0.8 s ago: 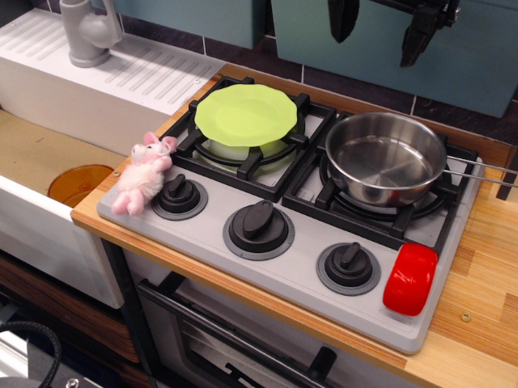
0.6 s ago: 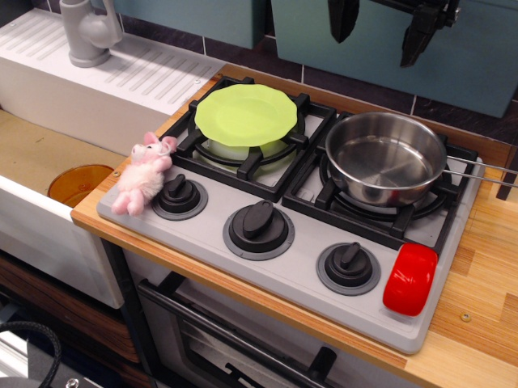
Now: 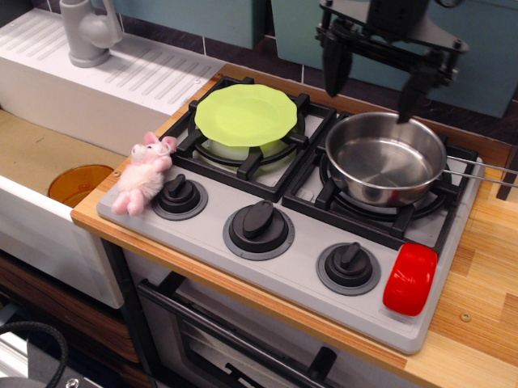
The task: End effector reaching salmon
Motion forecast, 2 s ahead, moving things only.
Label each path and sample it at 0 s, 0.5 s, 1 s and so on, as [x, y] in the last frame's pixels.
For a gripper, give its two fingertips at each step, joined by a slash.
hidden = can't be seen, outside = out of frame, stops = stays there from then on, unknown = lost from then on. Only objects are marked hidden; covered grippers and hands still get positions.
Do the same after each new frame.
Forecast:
red toy salmon piece: [410, 279] [410, 279] [410, 279] [412, 279] [422, 285]
black robot gripper: [333, 95]/[402, 122] [344, 162]/[421, 195] [372, 211]/[449, 246] [387, 255]/[461, 292] [384, 278]/[456, 316]

